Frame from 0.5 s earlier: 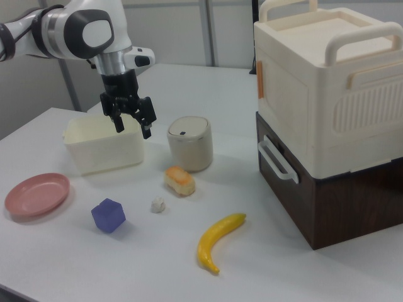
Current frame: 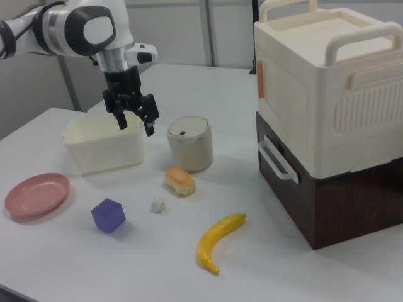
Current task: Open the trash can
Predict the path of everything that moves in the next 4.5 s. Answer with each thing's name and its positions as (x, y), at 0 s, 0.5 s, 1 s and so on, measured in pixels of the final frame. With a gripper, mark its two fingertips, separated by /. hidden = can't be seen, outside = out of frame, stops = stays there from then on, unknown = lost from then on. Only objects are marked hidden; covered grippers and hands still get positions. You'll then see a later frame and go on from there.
beige trash can lid: (189, 126) (189, 126) (189, 126) (189, 126) (189, 126) (189, 126) (189, 126) (189, 126) (190, 119) (192, 109)
gripper: (151, 135)/(127, 129) (152, 134)/(128, 129) (151, 135)/(126, 130) (144, 139)/(119, 134) (147, 138)/(125, 135) (162, 124)/(155, 123) (187, 124)/(181, 123) (185, 126)/(184, 126) (185, 131)/(185, 131) (184, 111)/(182, 111)

